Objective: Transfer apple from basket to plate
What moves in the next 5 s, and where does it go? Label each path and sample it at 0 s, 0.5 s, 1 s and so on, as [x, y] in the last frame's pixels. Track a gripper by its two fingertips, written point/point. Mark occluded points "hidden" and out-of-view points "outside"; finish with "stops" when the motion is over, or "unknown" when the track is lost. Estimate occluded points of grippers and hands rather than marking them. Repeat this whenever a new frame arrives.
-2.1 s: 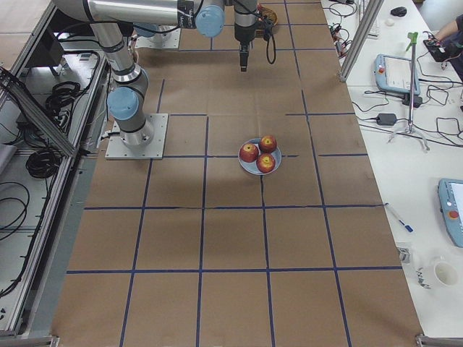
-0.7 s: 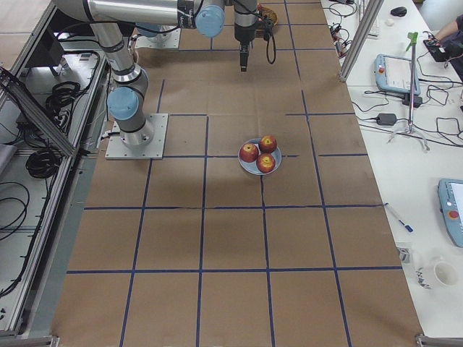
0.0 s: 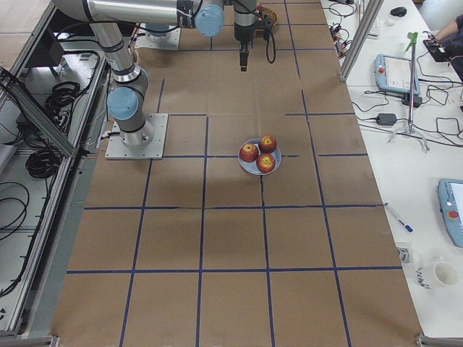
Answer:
red-yellow apple: hidden hidden hidden hidden hidden hidden hidden hidden [256, 47] [255, 58] [255, 72]
robot's left gripper: outside [254, 2]/[253, 10] [255, 10]/[255, 18] [258, 17]/[259, 24] [260, 19]/[260, 27] [259, 22]/[259, 28] [261, 22]/[262, 27] [262, 24]/[263, 29] [258, 41]/[260, 47] [256, 62]/[258, 69] [256, 70]/[258, 77]

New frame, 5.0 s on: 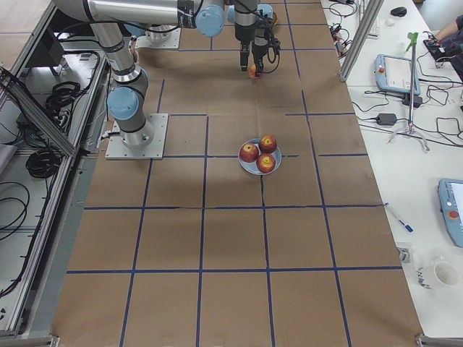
robot's left gripper: [256, 70]/[258, 77] [256, 71]/[258, 79] [257, 63]/[260, 74] [254, 32]/[256, 43] outside/[242, 7] outside stops
robot's right gripper: [246, 56]/[244, 71] [246, 56]/[244, 71] [246, 56]/[244, 71] [246, 56]/[244, 71] [248, 55]/[246, 69] [251, 53]/[250, 66] [256, 53]/[254, 65] [258, 63]/[257, 74] [257, 69]/[257, 80] [255, 72]/[255, 82] [258, 73]/[257, 80]

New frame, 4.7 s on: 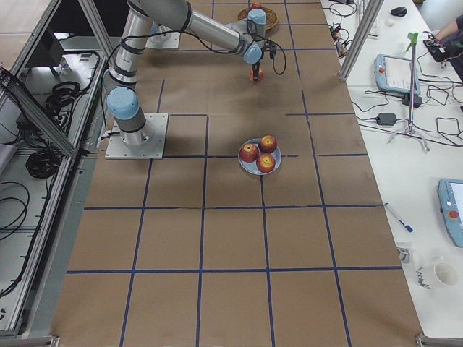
red-yellow apple: [256, 74] [260, 74] [265, 74] [266, 90] [264, 120] [263, 135] [263, 139] [262, 143] stops
robot's right gripper: [256, 73]/[255, 82] [260, 71]/[260, 77] [265, 69]/[264, 76] [265, 88]/[265, 97] [263, 121]/[264, 131] [262, 136]/[264, 146] [261, 140]/[263, 150] [260, 139]/[263, 153] [266, 131]/[269, 148] [264, 93]/[267, 110] [253, 63]/[253, 77]

